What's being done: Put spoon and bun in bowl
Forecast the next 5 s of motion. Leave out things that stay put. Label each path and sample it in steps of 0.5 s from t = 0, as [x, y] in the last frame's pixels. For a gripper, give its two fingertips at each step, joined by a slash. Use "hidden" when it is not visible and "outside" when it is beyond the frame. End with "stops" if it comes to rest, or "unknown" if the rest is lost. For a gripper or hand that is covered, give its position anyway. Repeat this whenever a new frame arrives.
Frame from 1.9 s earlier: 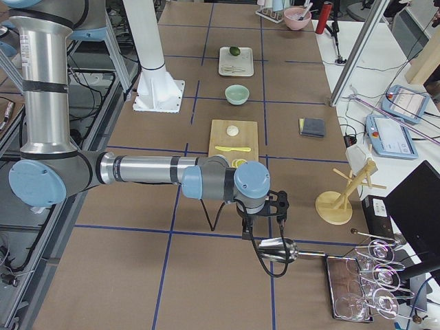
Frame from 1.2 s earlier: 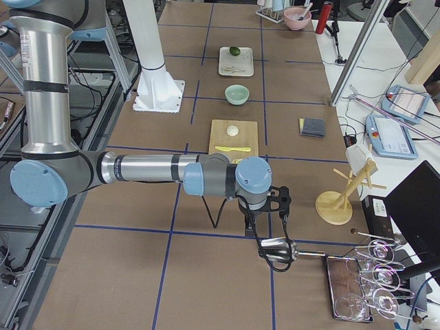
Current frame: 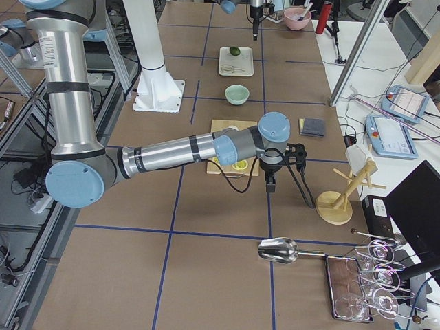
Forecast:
robot's left gripper: [255, 35]/[254, 41] [246, 55]/[245, 62] [242, 62]/[242, 68] [240, 64]/[240, 70] [238, 66]/[238, 71] [237, 67]/[237, 72] [237, 68]/[237, 71] [237, 67]/[237, 69] [236, 62]/[236, 64] [240, 61]/[240, 63] [243, 62]/[243, 63]
robot's right gripper: [269, 166]/[269, 188] [265, 152]/[267, 172] [264, 135]/[265, 154] [261, 121]/[262, 140] [260, 116]/[261, 134] [257, 116]/[258, 133] [256, 114]/[257, 131] [255, 113]/[256, 130] [251, 111]/[253, 126] [241, 115]/[242, 129] [236, 122]/[238, 135]

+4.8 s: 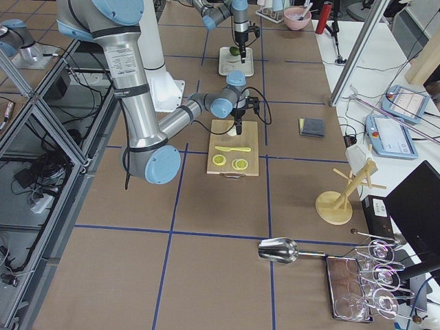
white round bun: [232, 130] [232, 131] [232, 131] [232, 131] [232, 127] [232, 123] [233, 112] [234, 98] [234, 90] [237, 88] [240, 88]
white spoon: [233, 69] [239, 70] [244, 71] [248, 72] hidden hidden hidden [243, 92] stops
robot's left gripper: [242, 62]/[243, 63] [246, 66]/[247, 67] [249, 71]/[250, 72] [252, 74]/[253, 75] [251, 81]/[252, 82] [247, 84]/[248, 85] [246, 79]/[250, 82] [255, 60]/[257, 65] [266, 37]/[266, 44] [269, 21]/[267, 30] [271, 12]/[268, 21]
robot's right gripper: [238, 121]/[239, 134] [234, 123]/[235, 136] [233, 126]/[234, 136] [234, 130]/[234, 132] [231, 123]/[232, 125] [233, 121]/[233, 122] [234, 116]/[234, 117] [234, 97]/[234, 98] [234, 88]/[234, 89] [239, 86]/[239, 87] [240, 86]/[241, 88]

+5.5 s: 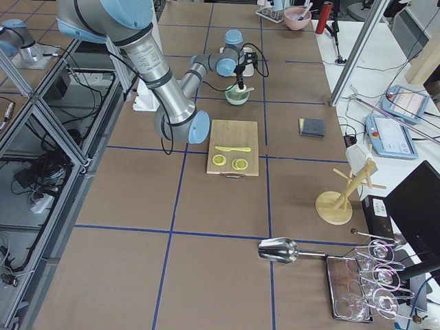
robot's left gripper: outside/[271, 5] outside outside outside outside stops
robot's right gripper: [240, 78]/[241, 89] [239, 74]/[241, 86] [236, 70]/[237, 83] [241, 79]/[242, 91] [251, 110]/[256, 124] [251, 156]/[259, 174] [242, 188]/[247, 211] [244, 204]/[248, 227] [245, 209]/[247, 233] stops

